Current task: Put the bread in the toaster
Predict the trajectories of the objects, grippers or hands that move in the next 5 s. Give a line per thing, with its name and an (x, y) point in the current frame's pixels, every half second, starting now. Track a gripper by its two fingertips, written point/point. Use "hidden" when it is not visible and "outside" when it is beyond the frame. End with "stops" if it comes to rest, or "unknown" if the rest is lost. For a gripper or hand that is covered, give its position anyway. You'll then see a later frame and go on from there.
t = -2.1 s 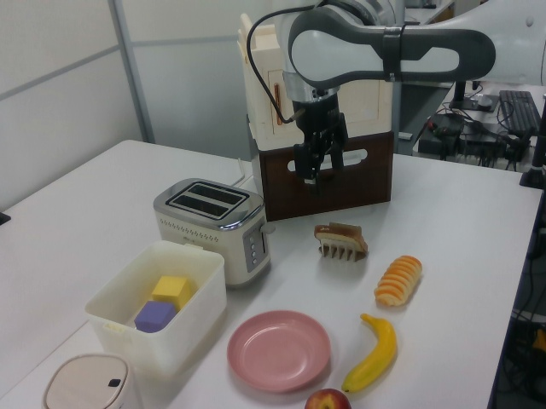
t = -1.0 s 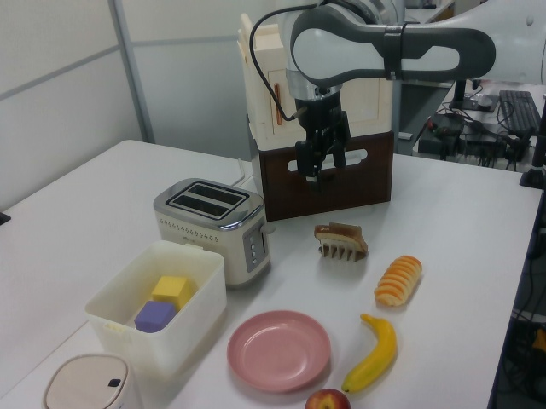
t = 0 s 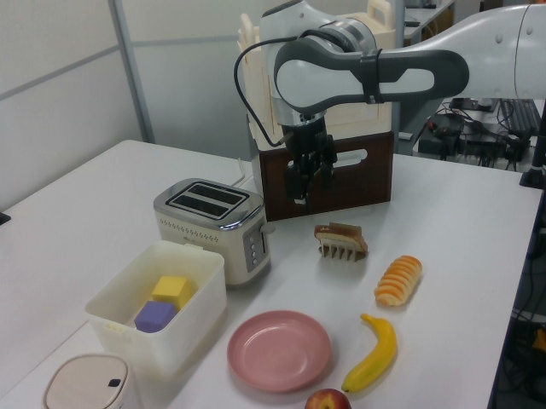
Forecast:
gripper: (327, 189)/(306, 212) (322, 180)/(301, 204) (327, 184)/(312, 210) (329, 210)/(319, 236) (331, 221)/(326, 238) (332, 221)/(332, 224) (334, 217)/(334, 217) (340, 198)/(336, 210) (342, 197)/(332, 227) (336, 222)/(328, 245) (336, 220)/(335, 223)

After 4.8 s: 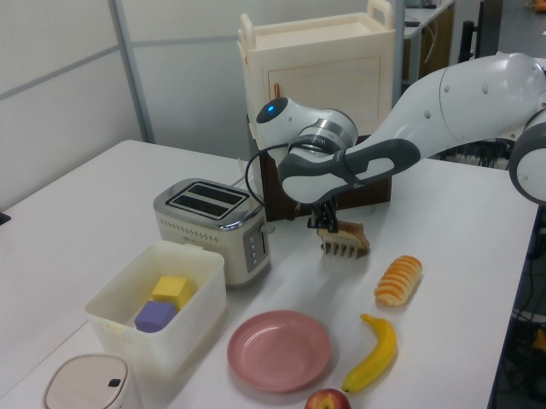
slice of bread: (343, 239) (342, 221) (330, 192) (292, 171) (247, 151) (214, 168) (202, 187) (201, 194) (203, 198) (196, 208) (196, 208)
gripper: (335, 226)/(333, 231) (337, 206)/(336, 209) (329, 176)/(328, 178) (301, 157)/(299, 159) (252, 130)/(249, 131) (219, 147)/(216, 148) (203, 176)/(200, 177) (207, 184)/(204, 185) (221, 191)/(206, 197) (233, 172)/(201, 183) (269, 183)/(237, 198)

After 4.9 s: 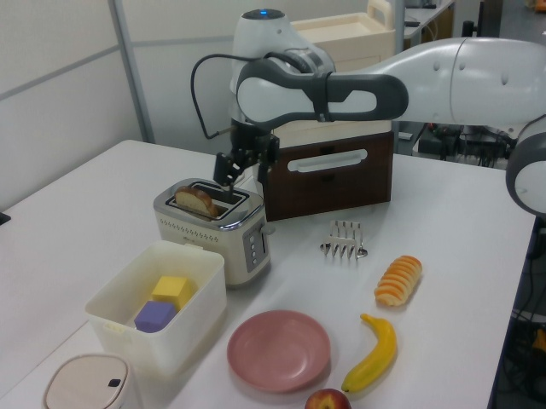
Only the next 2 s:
gripper: (263, 183)/(232, 198) (299, 180)/(269, 198) (311, 190)/(285, 210) (317, 190)/(291, 210) (318, 192)/(293, 212)

